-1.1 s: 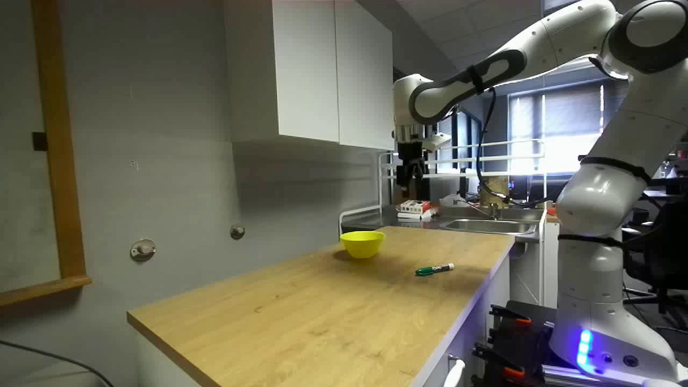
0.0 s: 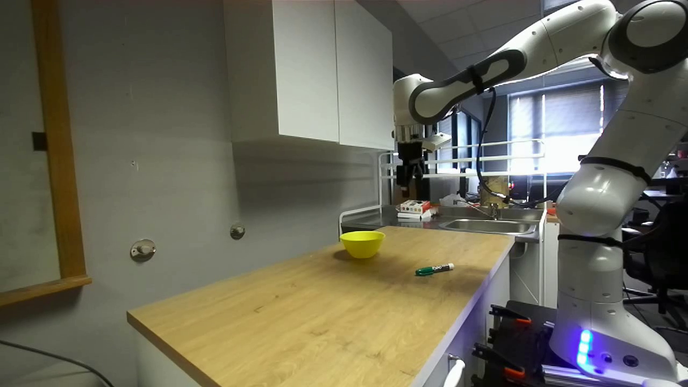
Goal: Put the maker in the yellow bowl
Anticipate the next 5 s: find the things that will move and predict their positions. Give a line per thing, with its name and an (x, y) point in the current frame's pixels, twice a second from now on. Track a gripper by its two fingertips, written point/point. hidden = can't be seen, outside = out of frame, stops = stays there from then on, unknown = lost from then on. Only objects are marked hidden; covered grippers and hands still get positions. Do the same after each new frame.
green and white marker: (434, 269) (434, 269) (434, 269) (434, 269) (434, 269) (434, 269) (434, 269) (434, 269) (433, 269) (430, 266) (424, 259)
gripper: (418, 187)/(407, 196) (419, 188)/(407, 196) (425, 202)/(419, 214) (444, 231)/(449, 244) (439, 240)/(449, 253) (429, 241)/(442, 252) (420, 244)/(433, 254) (419, 256)/(433, 264) (421, 264)/(435, 272) (421, 266)/(428, 271) (420, 261)/(423, 264)

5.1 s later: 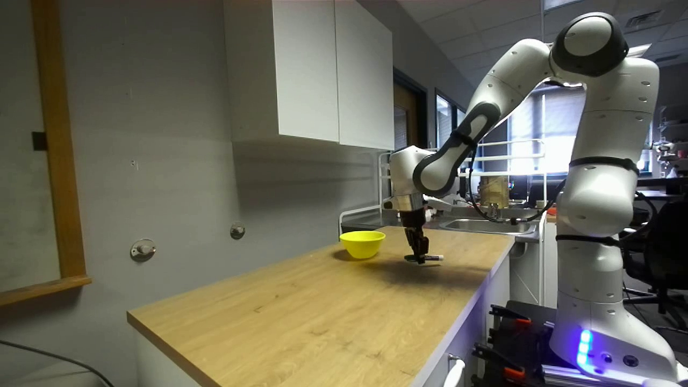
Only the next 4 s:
green and white marker: (424, 258) (412, 226) (395, 194) (373, 187) (353, 200) (353, 216) (355, 227) (359, 237) (363, 243)
gripper: (419, 259)/(422, 262) (408, 224)/(408, 227) (392, 192)/(389, 195) (371, 184)/(367, 186) (354, 197)/(349, 199) (354, 212)/(349, 213) (356, 222)/(351, 224) (358, 228)/(352, 230) (363, 222)/(346, 229)

